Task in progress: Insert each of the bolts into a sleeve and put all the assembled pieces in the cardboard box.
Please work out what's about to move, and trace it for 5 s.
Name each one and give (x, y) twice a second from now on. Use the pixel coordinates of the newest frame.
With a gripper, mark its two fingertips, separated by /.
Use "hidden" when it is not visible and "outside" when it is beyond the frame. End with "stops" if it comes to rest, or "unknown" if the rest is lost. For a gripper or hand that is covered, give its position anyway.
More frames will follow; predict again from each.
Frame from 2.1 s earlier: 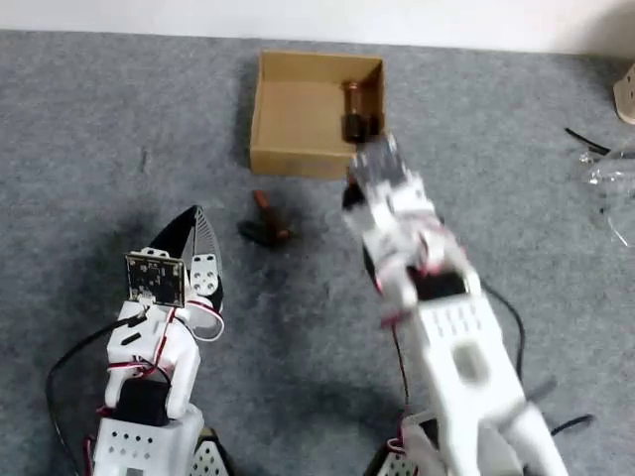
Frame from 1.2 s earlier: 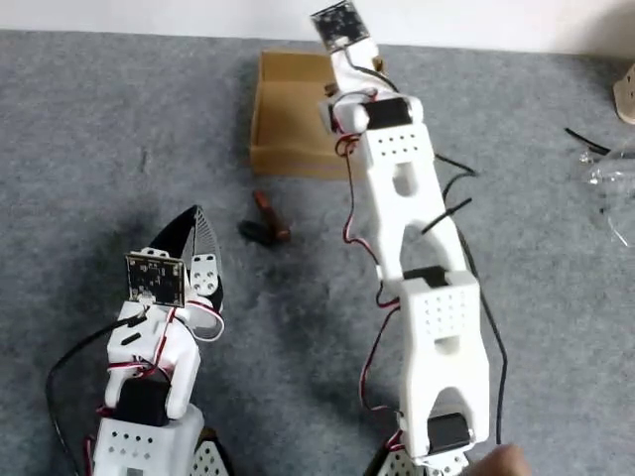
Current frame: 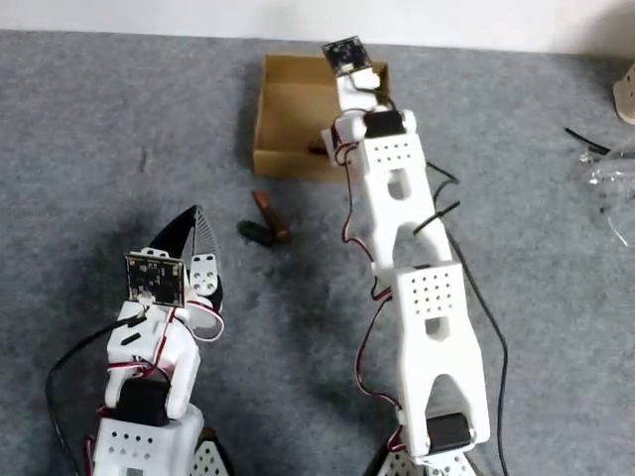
left gripper: (195, 206)/(200, 206) (195, 206)/(200, 206) (195, 206)/(200, 206) (195, 206)/(200, 206) (195, 206)/(200, 206) (195, 206)/(200, 206) (191, 205)/(196, 206) (175, 202)/(180, 203) (154, 196)/(160, 197) (169, 201)/(175, 202) (169, 201)/(175, 202)
right gripper: (343, 134)/(377, 122) (347, 129)/(389, 119) (325, 114)/(382, 100) (342, 132)/(405, 116) (334, 188)/(386, 171) (328, 259)/(373, 238) (328, 267)/(373, 246) (329, 275)/(374, 253) (329, 275)/(374, 253) (330, 275)/(375, 253) (335, 274)/(380, 254)

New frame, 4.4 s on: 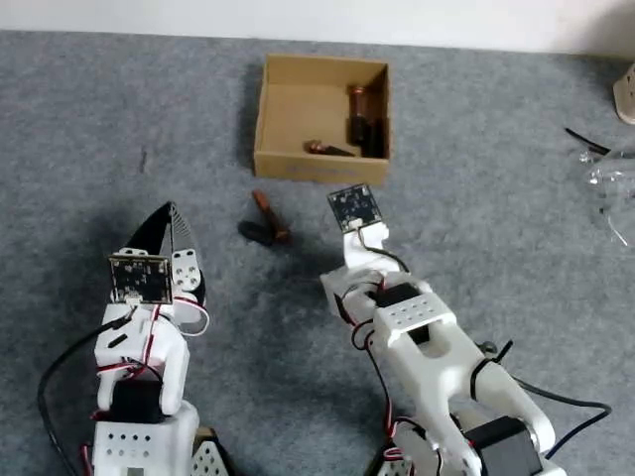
left gripper: (169, 201)/(175, 202) (169, 201)/(175, 202) (169, 201)/(175, 202) (169, 201)/(175, 202) (169, 201)/(175, 202) (169, 201)/(175, 202) (169, 201)/(175, 202) (169, 201)/(175, 202) (170, 205)/(176, 206) (173, 210)/(179, 210) (177, 211)/(183, 212)
right gripper: (329, 275)/(374, 253) (334, 274)/(379, 254) (339, 273)/(384, 254) (344, 266)/(393, 249) (350, 252)/(406, 235) (351, 241)/(411, 225) (353, 230)/(416, 214) (353, 230)/(416, 214) (353, 230)/(416, 214) (352, 237)/(398, 225) (346, 251)/(373, 241)

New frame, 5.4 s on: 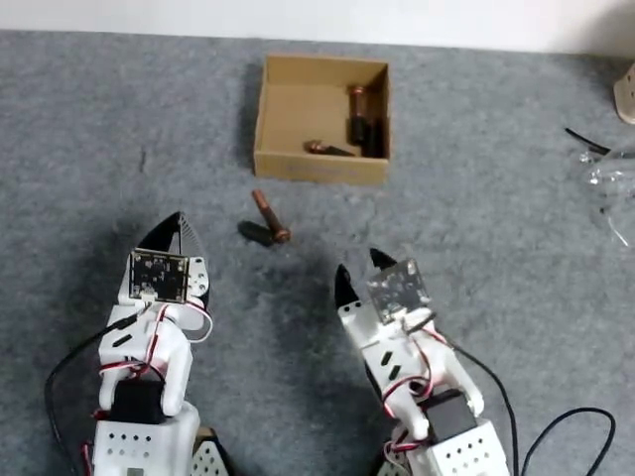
left gripper: (178, 211)/(184, 212) (173, 211)/(179, 212) (167, 211)/(173, 212) stops
right gripper: (341, 264)/(371, 248) (296, 244)/(321, 227) (258, 241)/(279, 222) (244, 249)/(264, 229) (244, 252)/(263, 233) (246, 250)/(265, 231) (248, 250)/(268, 230) (270, 247)/(290, 229) (267, 239)/(287, 221) (250, 230)/(270, 213) (247, 231)/(268, 213)

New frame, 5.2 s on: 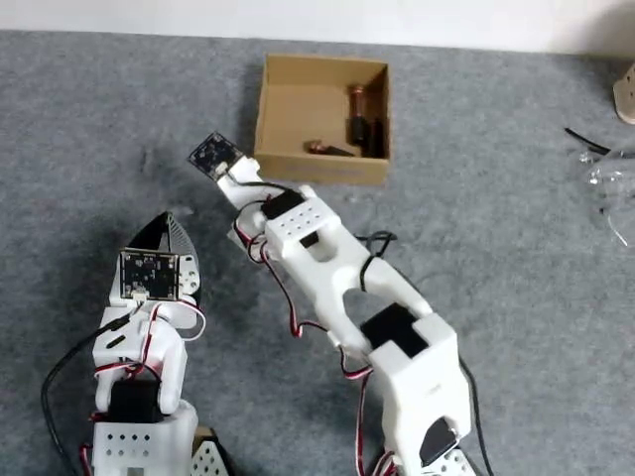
left gripper: (165, 211)/(171, 212) (165, 211)/(171, 212) (165, 211)/(171, 212) (165, 211)/(171, 212) (165, 211)/(171, 212) (165, 211)/(171, 212) (165, 211)/(171, 212) (157, 206)/(162, 207) (148, 201)/(154, 202) (142, 196)/(148, 197) (213, 188)/(217, 195)
right gripper: (248, 233)/(269, 214) (248, 244)/(266, 221) (252, 239)/(263, 226) (269, 230)/(281, 218) (293, 237)/(307, 226) (316, 244)/(332, 235) (340, 251)/(358, 243) (356, 251)/(376, 245) (372, 252)/(393, 246) (385, 252)/(407, 248) (385, 252)/(407, 248)

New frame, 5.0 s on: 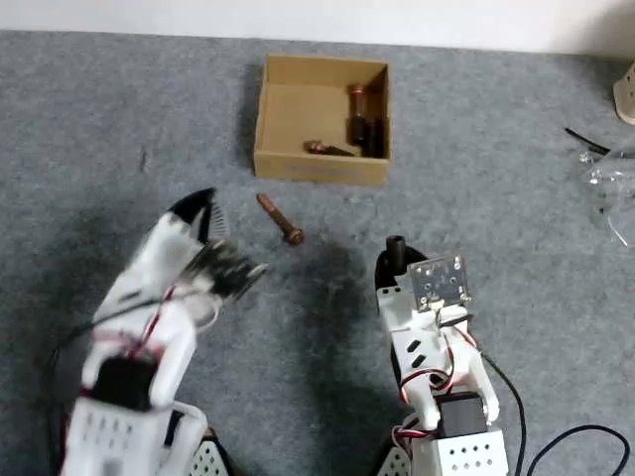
copper-coloured bolt: (281, 219) (281, 219) (281, 219) (281, 219) (281, 219) (281, 219) (281, 219) hidden hidden hidden (221, 98)
left gripper: (213, 188)/(217, 195) (284, 186)/(284, 210) (274, 196)/(270, 224) (279, 200)/(272, 231) (287, 205)/(278, 233) (287, 208)/(278, 232) (285, 212)/(279, 229) (291, 211)/(286, 221) (327, 179)/(325, 190) (366, 131)/(369, 143) (241, 65)/(264, 87)

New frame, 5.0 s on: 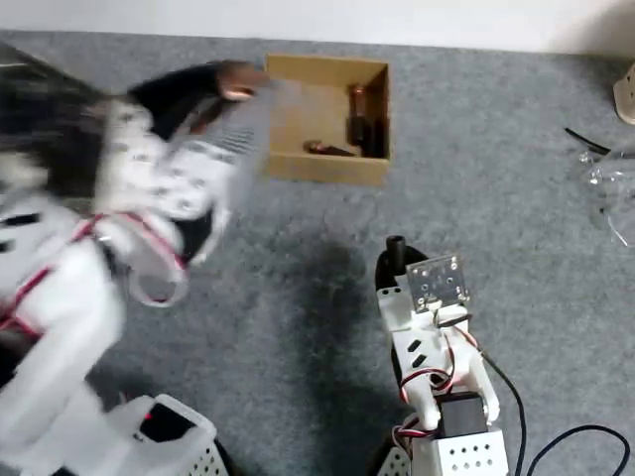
copper-coloured bolt: (221, 98) hidden hidden hidden hidden (263, 236) (263, 236) (265, 238) hidden hidden hidden
left gripper: (241, 65)/(264, 87) (266, 180)/(276, 187) (266, 222)/(273, 230) (267, 224)/(271, 234) (256, 238)/(257, 248) (262, 234)/(260, 245) (264, 230)/(259, 258) (265, 229)/(261, 258) (270, 235)/(268, 248) (268, 233)/(269, 244) (264, 230)/(267, 241)

